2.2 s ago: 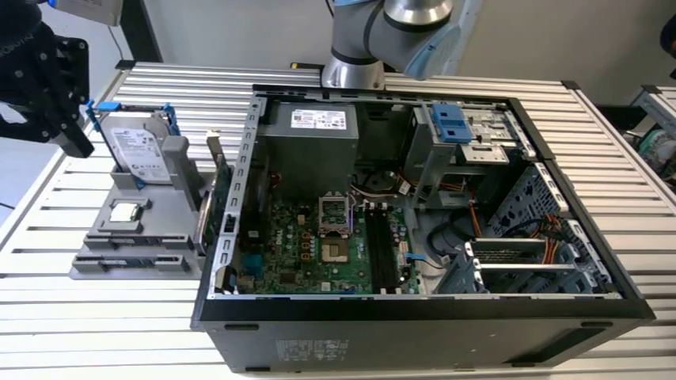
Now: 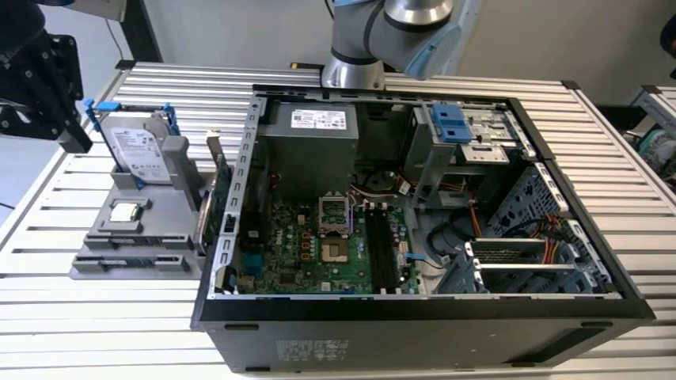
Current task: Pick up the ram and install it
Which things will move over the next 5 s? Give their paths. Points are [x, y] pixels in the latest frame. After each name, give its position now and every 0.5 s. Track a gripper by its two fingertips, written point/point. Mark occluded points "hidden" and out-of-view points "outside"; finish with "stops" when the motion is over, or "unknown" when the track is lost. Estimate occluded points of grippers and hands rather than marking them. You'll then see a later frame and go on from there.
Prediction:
gripper: [81, 148]/[81, 148] [80, 148]/[80, 148] [80, 148]/[80, 148] [86, 111]/[58, 173] [86, 111]/[59, 173] [86, 111]/[59, 173] [86, 111]/[59, 173] [86, 115]/[59, 177] [87, 122]/[59, 183] stops

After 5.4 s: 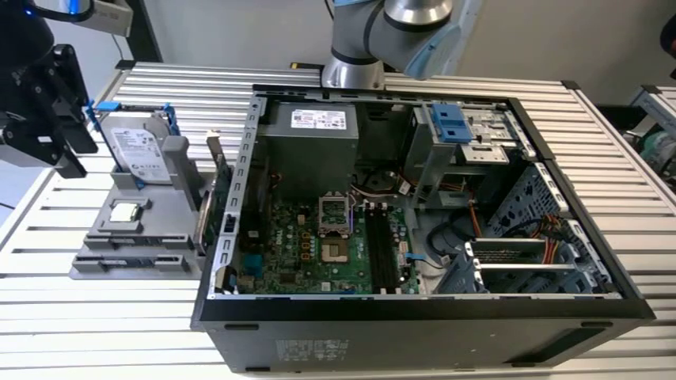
gripper: [89, 126]/[61, 187] [90, 128]/[62, 188] [90, 128]/[62, 189] [91, 130]/[63, 190] [92, 132]/[65, 192] [92, 132]/[65, 192] [93, 132]/[65, 192] [94, 135]/[67, 195] [96, 140]/[70, 200] [98, 142]/[72, 202] [100, 146]/[74, 206]

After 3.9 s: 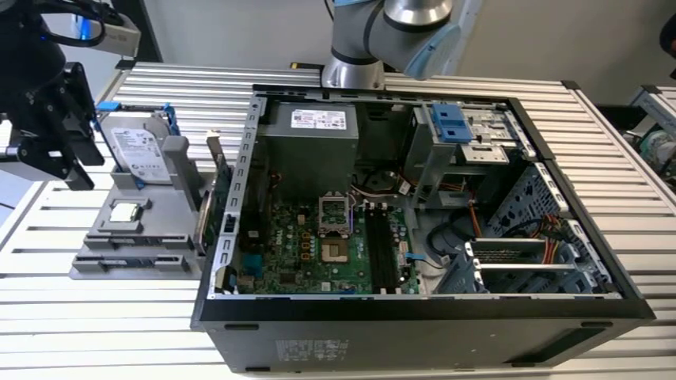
gripper: [96, 139]/[70, 199] [97, 142]/[71, 202] [99, 145]/[74, 205] [101, 150]/[76, 209] [103, 153]/[79, 212] [105, 156]/[81, 215] [105, 157]/[81, 216] [107, 161]/[83, 220] [110, 166]/[86, 225] [112, 171]/[90, 229] [113, 174]/[91, 232]

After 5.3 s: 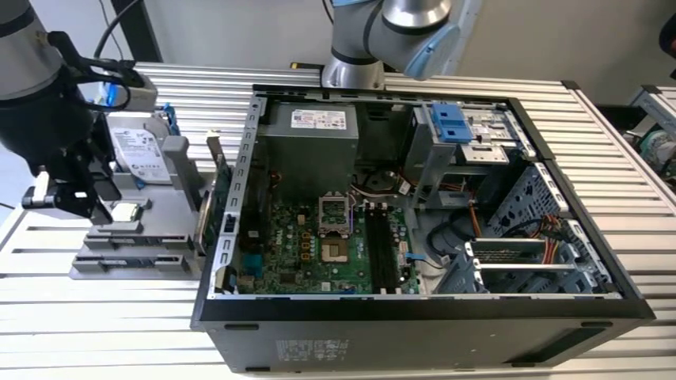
gripper: [114, 177]/[92, 234] [116, 182]/[95, 239] [119, 186]/[98, 243] [121, 190]/[100, 246] [123, 192]/[102, 249] [124, 197]/[103, 253] [126, 200]/[105, 257] [127, 205]/[106, 261] [129, 209]/[107, 266] [131, 213]/[109, 270] [132, 216]/[111, 273]

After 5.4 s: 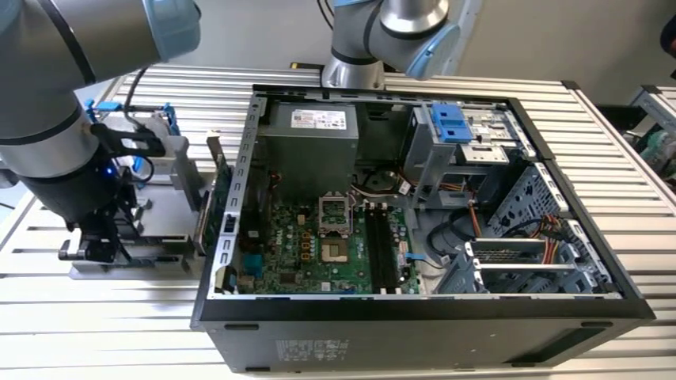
gripper: [134, 219]/[112, 275] [136, 223]/[114, 279] [138, 227]/[117, 282] [139, 229]/[118, 284] [139, 229]/[118, 285] [139, 229]/[119, 285] [139, 230]/[119, 285] [133, 260]/[133, 260] stops

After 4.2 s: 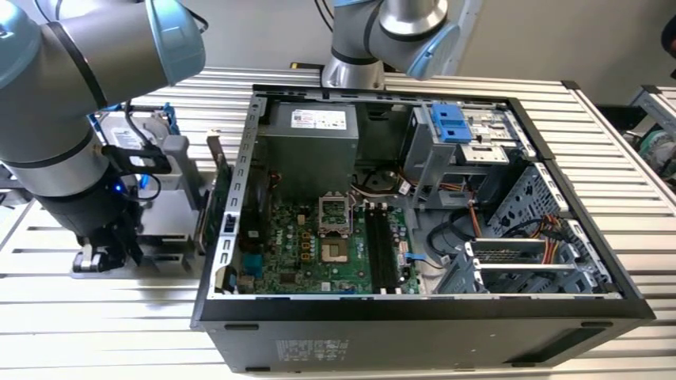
RAM module: [131, 262] [131, 261] [131, 260] [131, 259] [131, 258] [129, 253] [126, 249] [123, 244] [121, 240] [119, 236] [117, 233]
gripper: [133, 260]/[133, 260] [133, 260]/[133, 260] [133, 260]/[133, 260] [133, 260]/[133, 260] [130, 257]/[130, 257] [126, 251]/[126, 251] [121, 245]/[121, 245] [120, 242]/[120, 242] [118, 239]/[118, 239] [115, 235]/[115, 235] [112, 231]/[112, 231]

